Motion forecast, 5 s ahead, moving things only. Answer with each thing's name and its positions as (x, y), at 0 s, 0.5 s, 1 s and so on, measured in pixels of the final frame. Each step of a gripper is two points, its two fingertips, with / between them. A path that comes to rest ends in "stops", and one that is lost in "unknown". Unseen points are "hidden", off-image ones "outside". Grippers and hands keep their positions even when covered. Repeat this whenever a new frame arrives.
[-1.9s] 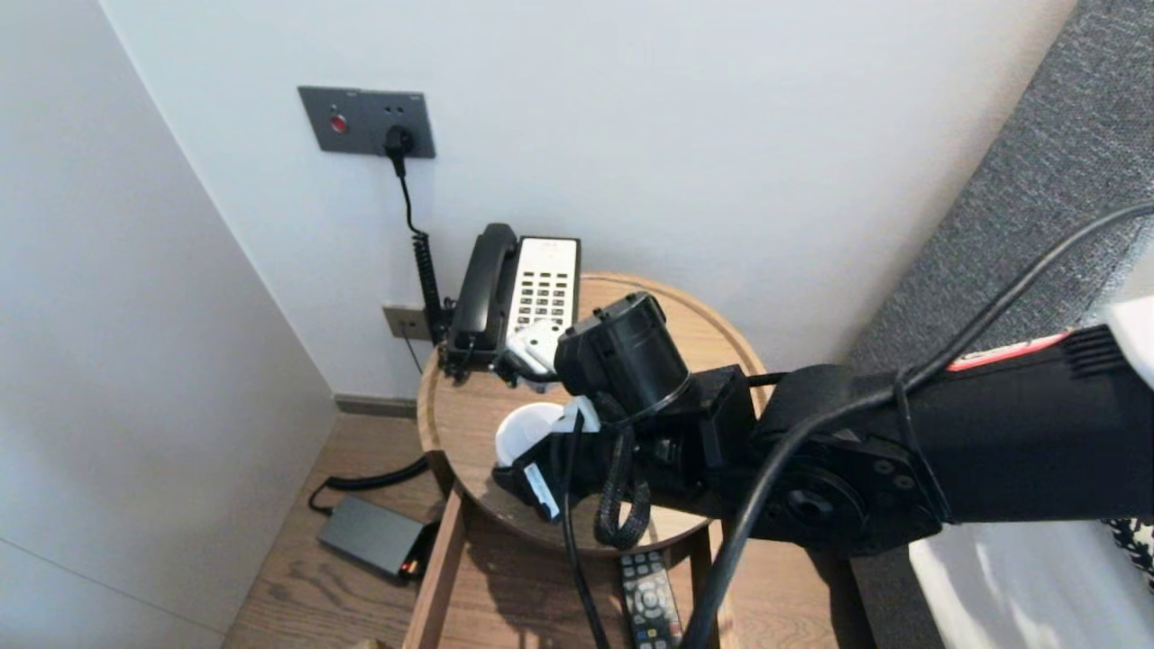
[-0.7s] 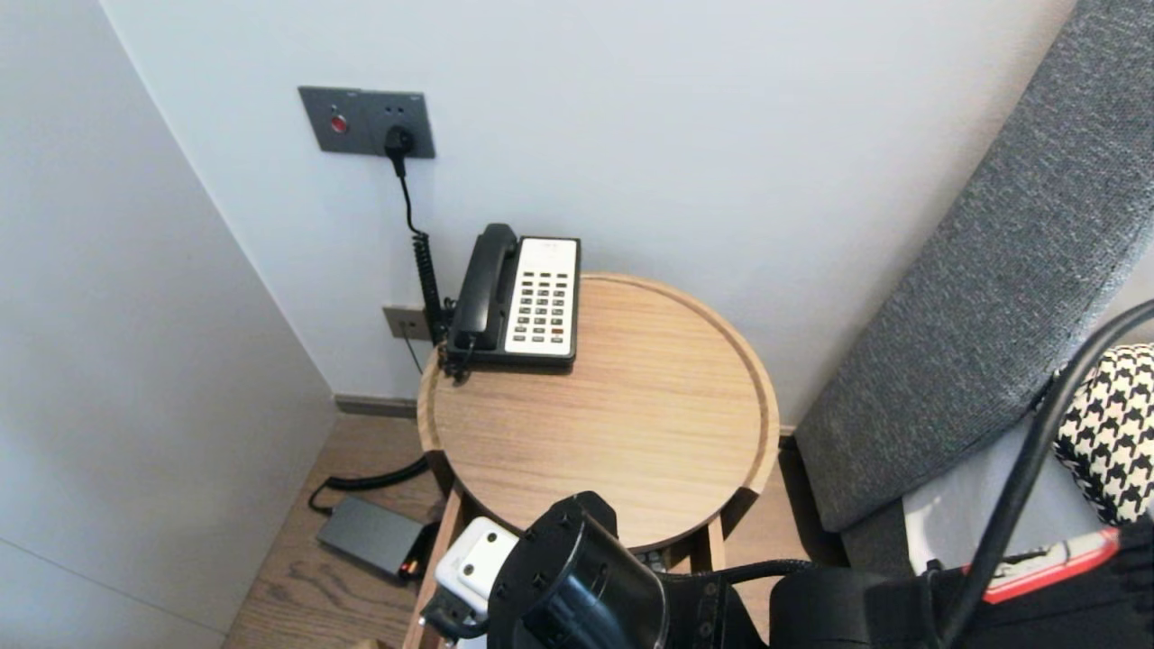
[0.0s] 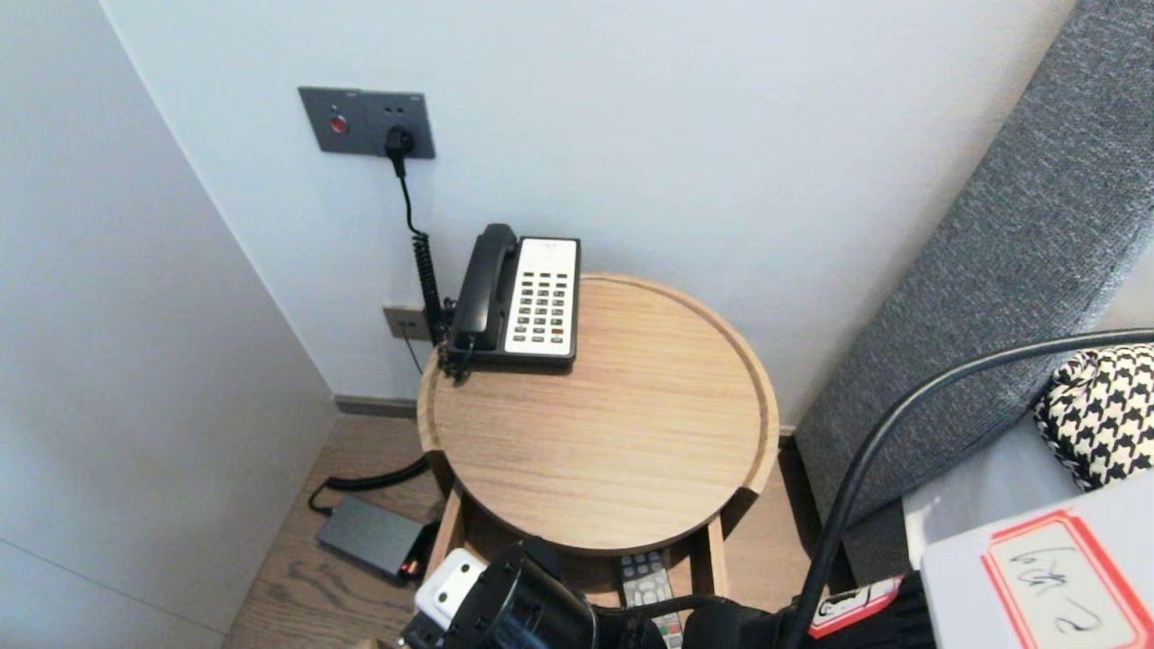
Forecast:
robot's right gripper: outside/(520, 608) outside/(514, 596) outside/(515, 597) outside/(528, 603) outside/(540, 604) outside/(547, 598) outside/(545, 585) outside/(556, 568) (508, 647)/(580, 570) (618, 554)/(621, 551) (765, 517)/(768, 515)

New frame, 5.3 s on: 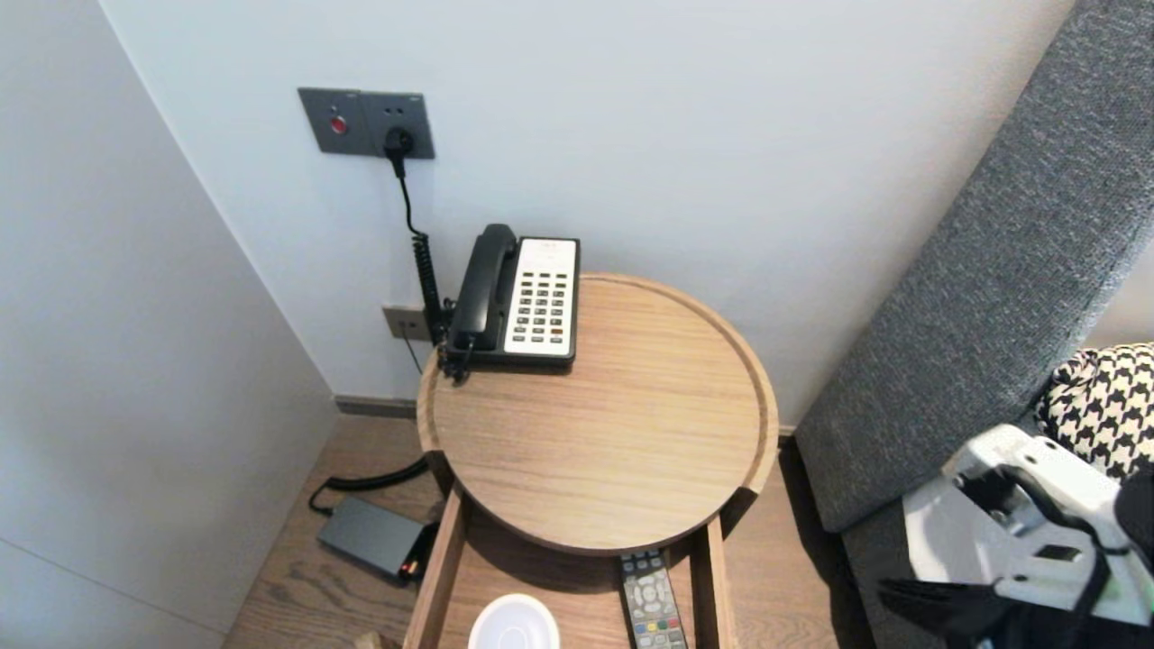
white-lidded round container: (514, 636) (514, 636) (514, 636) (514, 636) (514, 636) (517, 611) (523, 577) (529, 538) hidden hidden hidden
curved wooden nightstand drawer: (572, 613) (572, 613) (572, 613) (572, 613) (572, 613) (573, 603) (575, 588) (581, 570) (586, 548) (587, 541) (588, 537)
gray remote control: (653, 608) (653, 608) (653, 608) (653, 608) (653, 608) (653, 588) (653, 559) hidden hidden hidden hidden
robot's right gripper: (877, 582)/(880, 580) outside outside outside outside outside outside (690, 614)/(693, 612) (679, 586)/(681, 584) (669, 570)/(672, 568) (669, 575)/(672, 573)

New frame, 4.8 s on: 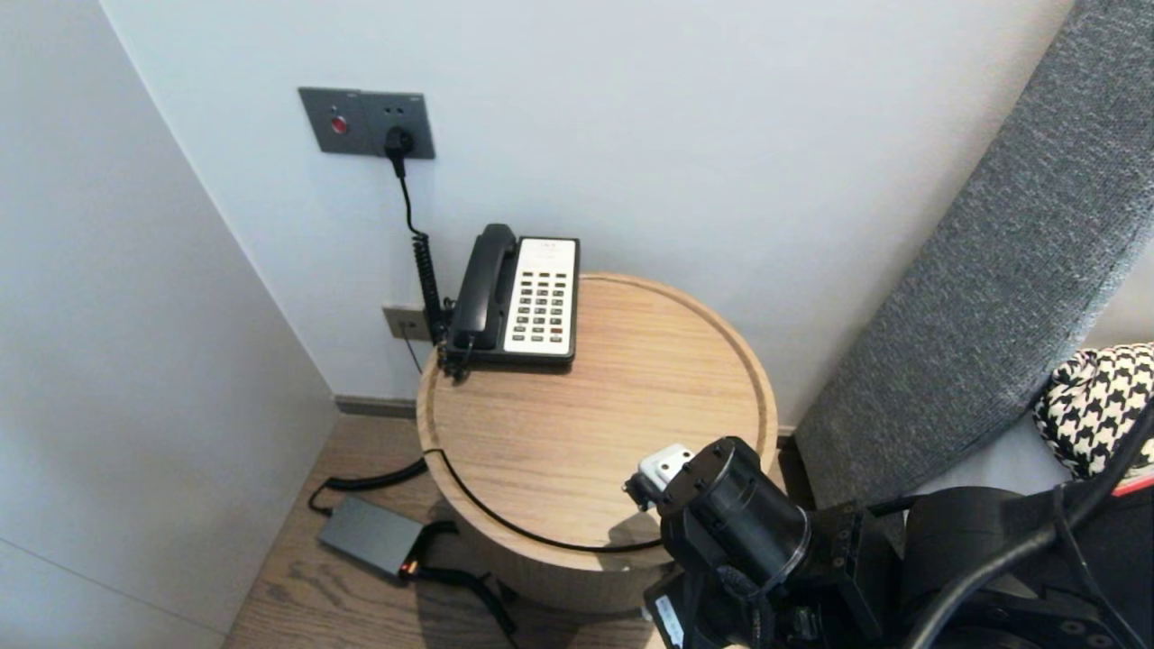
robot's right gripper: (665, 567)/(667, 565) (693, 598)/(696, 596) (783, 584)/(786, 583) (900, 529)/(904, 529) (1033, 592)/(1037, 592) outside outside outside outside outside outside

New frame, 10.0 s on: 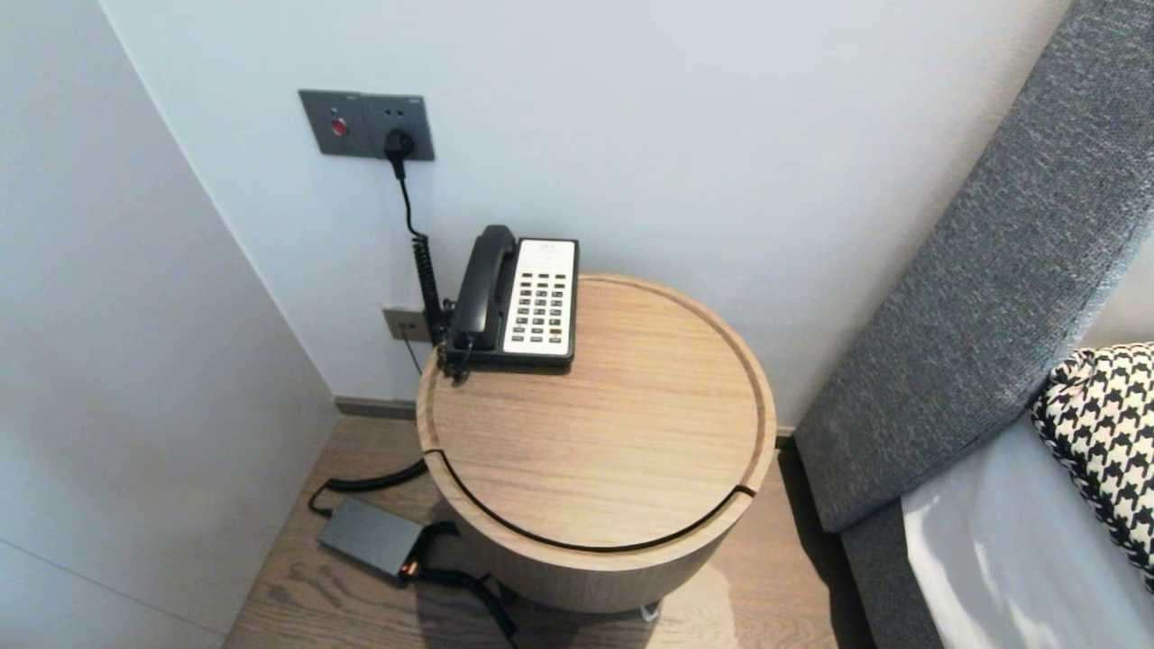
robot's left gripper: outside (165, 395)/(167, 395) (278, 409)/(280, 408) (405, 452)/(407, 452) (464, 503)/(466, 503) (481, 515)/(483, 515) (493, 517)/(495, 517) (494, 524)/(496, 524) (491, 537)/(492, 538) (502, 524)/(504, 524) (511, 530)/(513, 530)

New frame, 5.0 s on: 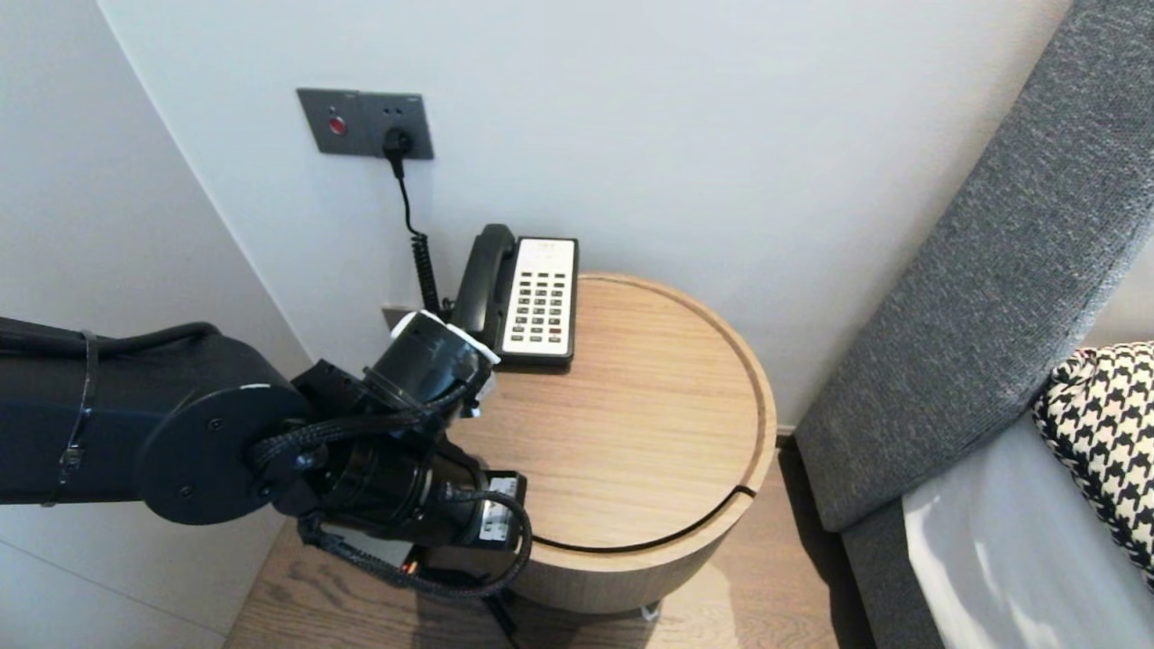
white-lidded round container: hidden hidden (528, 558) (522, 589) (518, 613) (514, 633) stops
curved wooden nightstand drawer: (588, 537) (585, 569) (582, 589) (578, 599) (575, 606) (573, 611) stops
gray remote control: hidden hidden (656, 542) (656, 571) (655, 590) (653, 606) stops
robot's left gripper: (511, 530)/(513, 530) (499, 554)/(501, 555) (480, 593)/(482, 593) (464, 635)/(466, 636) outside outside outside (454, 610)/(457, 611) outside outside outside

